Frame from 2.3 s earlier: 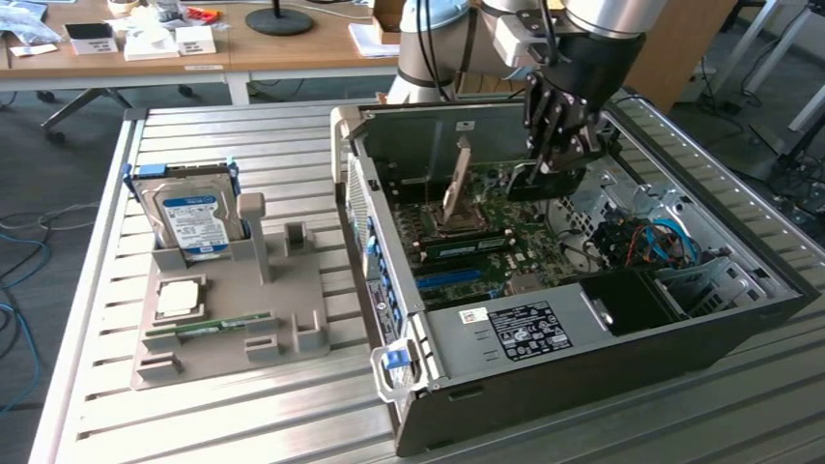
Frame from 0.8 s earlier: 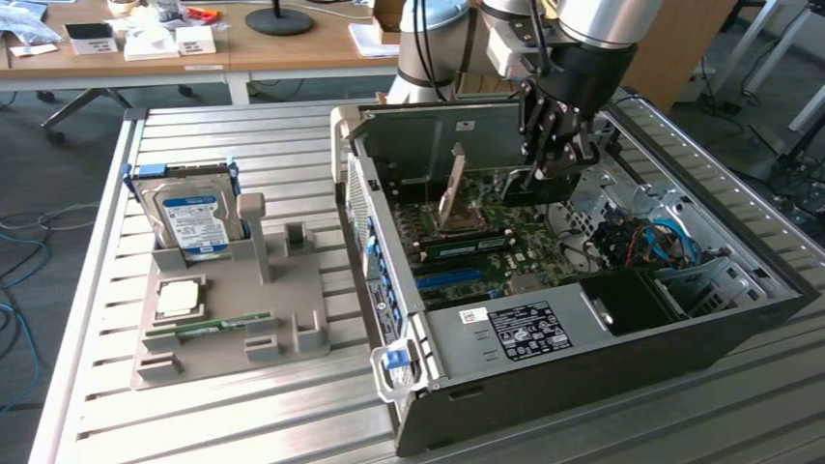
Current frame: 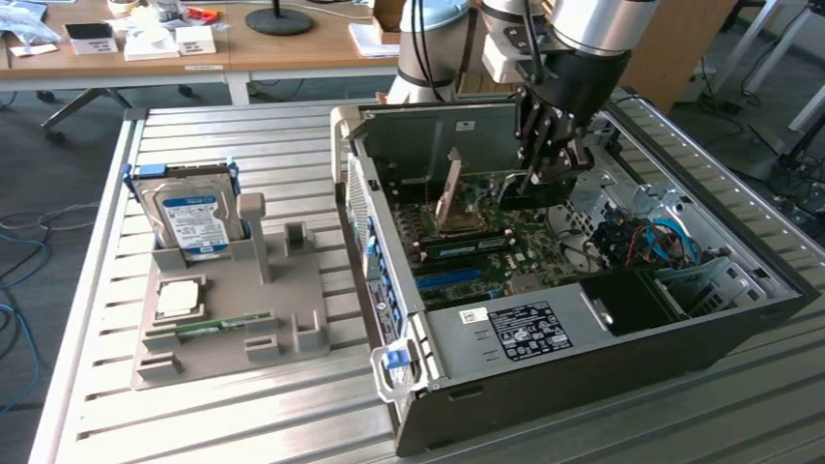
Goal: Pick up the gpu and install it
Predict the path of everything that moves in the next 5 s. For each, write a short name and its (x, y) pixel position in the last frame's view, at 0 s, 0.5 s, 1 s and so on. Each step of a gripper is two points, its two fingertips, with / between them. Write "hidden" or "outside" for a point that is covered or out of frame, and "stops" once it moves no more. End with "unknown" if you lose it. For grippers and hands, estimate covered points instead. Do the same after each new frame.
graphics card with metal bracket: (504, 197) (501, 201) (498, 204) (497, 206) (496, 207) (496, 209) (495, 210) (492, 214) (489, 218) (486, 222) (483, 227)
gripper: (524, 180)/(529, 190) (520, 184)/(525, 195) (518, 187)/(524, 198) (518, 187)/(523, 198) (518, 187)/(523, 198) (518, 188)/(523, 199) (516, 193)/(521, 203) (516, 196)/(522, 207) (515, 201)/(521, 211) (510, 206)/(515, 217) (505, 211)/(510, 221)

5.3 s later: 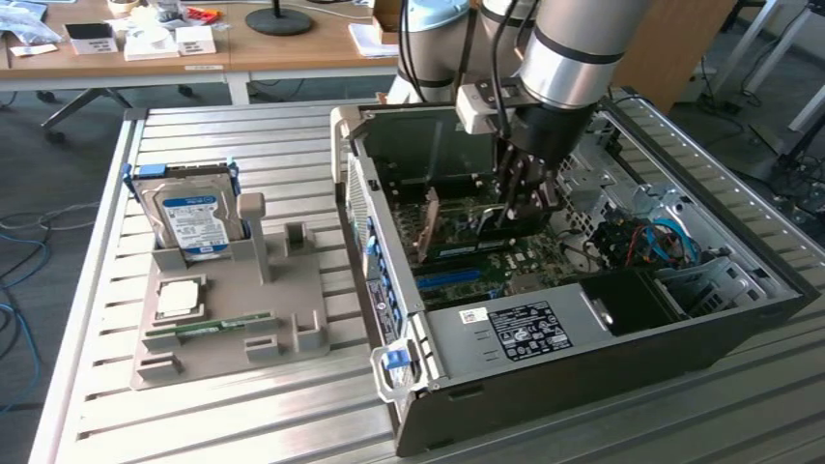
graphics card with metal bracket: (481, 229) (480, 232) (477, 237) (474, 242) (471, 245) (470, 248) (467, 252) (466, 253) stops
gripper: (502, 214)/(507, 224) (501, 216)/(506, 226) (500, 220)/(504, 231) (496, 225)/(501, 236) (494, 229)/(498, 240) (490, 234)/(494, 245) (486, 237)/(490, 248) (484, 239)/(489, 250) (484, 239)/(489, 250) (481, 240)/(485, 251) (479, 243)/(483, 254)

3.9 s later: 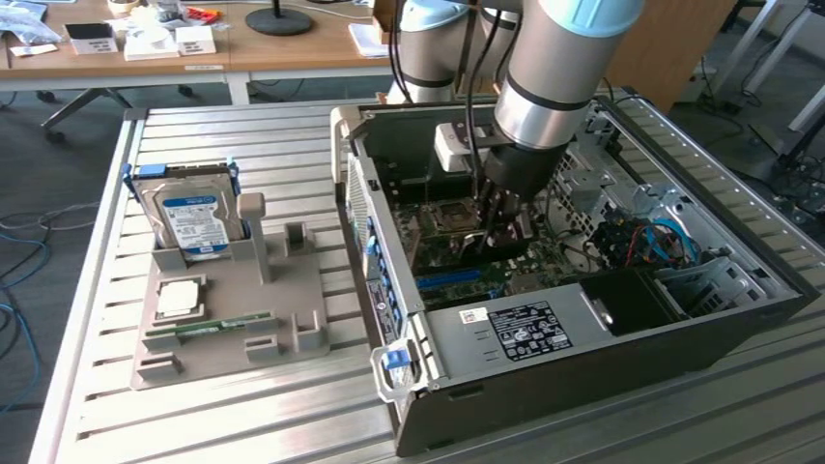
gripper: (484, 239)/(489, 250) (482, 240)/(486, 251) (479, 243)/(484, 254) (479, 244)/(483, 255) (478, 246)/(482, 257) (477, 247)/(481, 258) (475, 248)/(479, 259) stops

